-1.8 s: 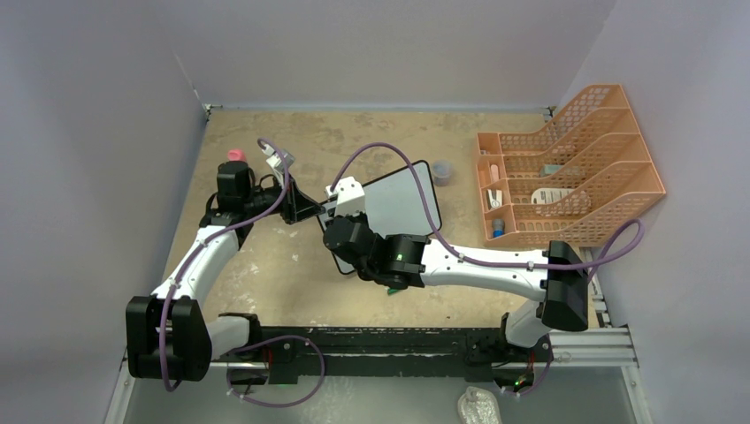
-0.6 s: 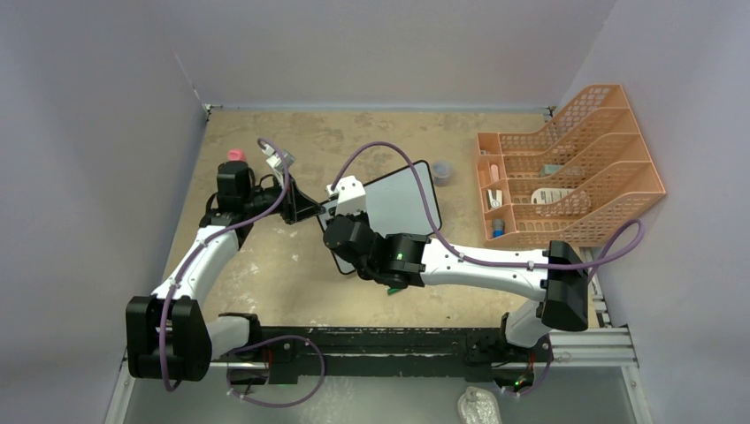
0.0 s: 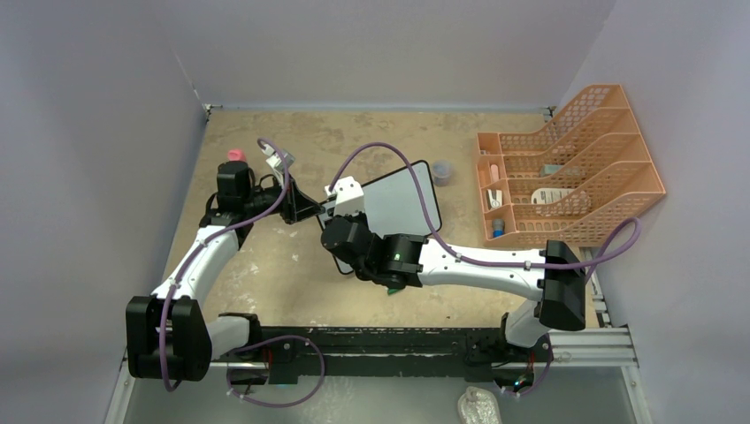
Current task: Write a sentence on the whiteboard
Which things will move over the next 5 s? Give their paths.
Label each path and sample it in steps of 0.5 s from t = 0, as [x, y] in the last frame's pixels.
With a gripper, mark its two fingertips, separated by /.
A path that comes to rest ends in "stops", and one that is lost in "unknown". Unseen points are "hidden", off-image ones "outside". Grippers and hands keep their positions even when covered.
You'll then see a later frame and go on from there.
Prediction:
green marker with white barrel: [337, 217] [337, 216] [340, 216] [343, 216] [345, 216] [343, 218] [342, 219] [343, 221] [346, 224] [356, 221] [360, 222]
robot's right gripper: [337, 221]/[341, 220] [339, 219]/[342, 218] [343, 218]/[346, 217] [347, 220]/[351, 219] [346, 222]/[350, 221] [343, 226]/[346, 225] [342, 227]/[345, 226] [346, 231]/[349, 230] [350, 232]/[354, 231] [354, 230]/[357, 229] [357, 229]/[360, 228]

